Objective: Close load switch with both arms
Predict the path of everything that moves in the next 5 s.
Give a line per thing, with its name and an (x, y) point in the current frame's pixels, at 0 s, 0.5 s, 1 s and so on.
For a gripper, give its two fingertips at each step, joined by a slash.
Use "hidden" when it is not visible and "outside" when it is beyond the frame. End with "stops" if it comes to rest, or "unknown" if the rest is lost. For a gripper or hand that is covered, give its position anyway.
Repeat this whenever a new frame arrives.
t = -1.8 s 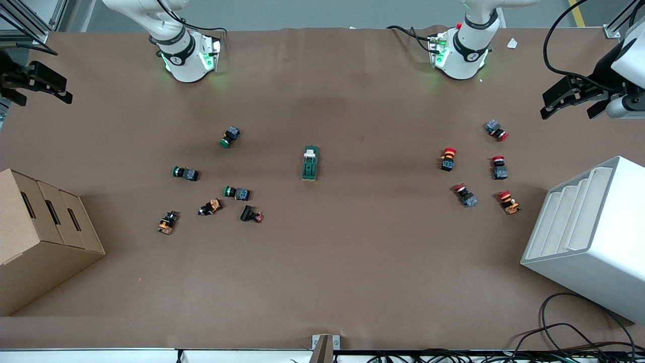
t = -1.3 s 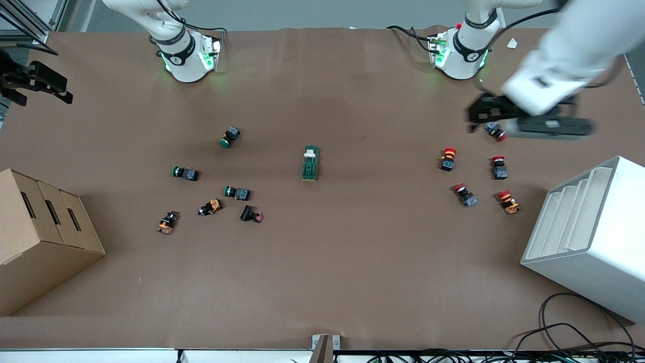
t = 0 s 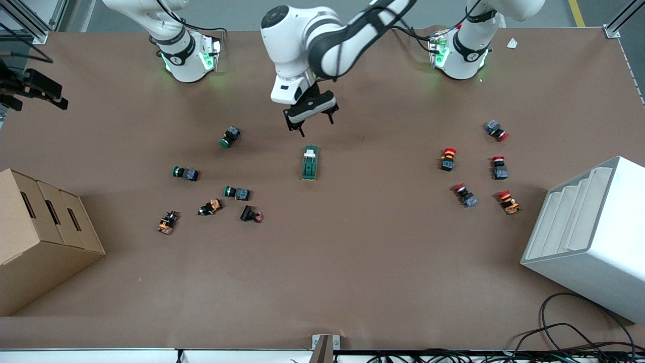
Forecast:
robot's left gripper: (304, 135)/(330, 123) (297, 144)/(320, 134) (300, 150)/(323, 143) (299, 152)/(323, 148) stops
robot's right gripper: (23, 108)/(65, 107) (44, 150)/(81, 150) (106, 147)/(139, 157) (218, 137)/(243, 154) (280, 135)/(301, 153) (304, 139)/(322, 157) (310, 139)/(327, 157) (310, 144)/(326, 161) (310, 148)/(327, 165) (311, 148)/(327, 166) (310, 162)/(326, 181)

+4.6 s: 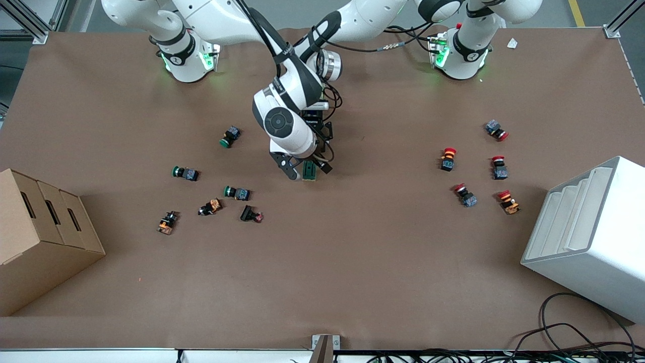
robot's left gripper: (299, 152)/(323, 152) (299, 152)/(323, 152) (299, 152)/(323, 153) (299, 152)/(323, 153) (299, 152)/(323, 153) (298, 153)/(322, 154) (299, 160)/(323, 156) (296, 161)/(321, 156) (288, 160)/(314, 152) (304, 160)/(335, 153) (372, 165)/(412, 163)
robot's right gripper: (311, 149)/(327, 167) (310, 163)/(326, 182) (311, 170)/(327, 188) (307, 178)/(323, 197) (308, 182)/(325, 200) (272, 186)/(296, 200) (163, 185)/(195, 189) (58, 167)/(96, 166) (47, 165)/(87, 164) (33, 166)/(74, 166) (37, 153)/(77, 156)

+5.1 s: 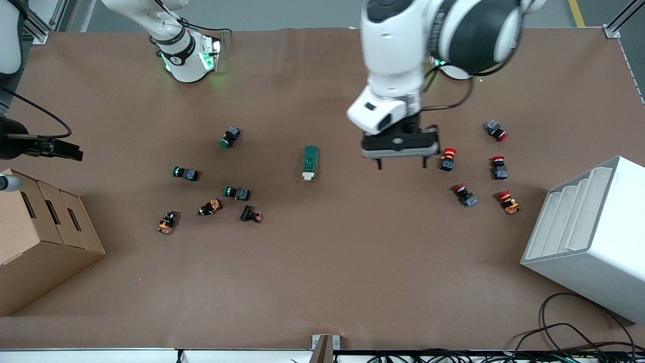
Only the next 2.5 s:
robot's left gripper: (381, 167)/(422, 165) (449, 163)/(493, 164) (533, 168)/(580, 167) (543, 144)/(587, 144) (553, 127)/(596, 127) (540, 122)/(583, 123)
robot's right gripper: (40, 153)/(80, 156) (54, 150)/(94, 152) (31, 139)/(72, 143) (29, 121)/(70, 125) (24, 104)/(66, 108) (22, 99)/(65, 102)

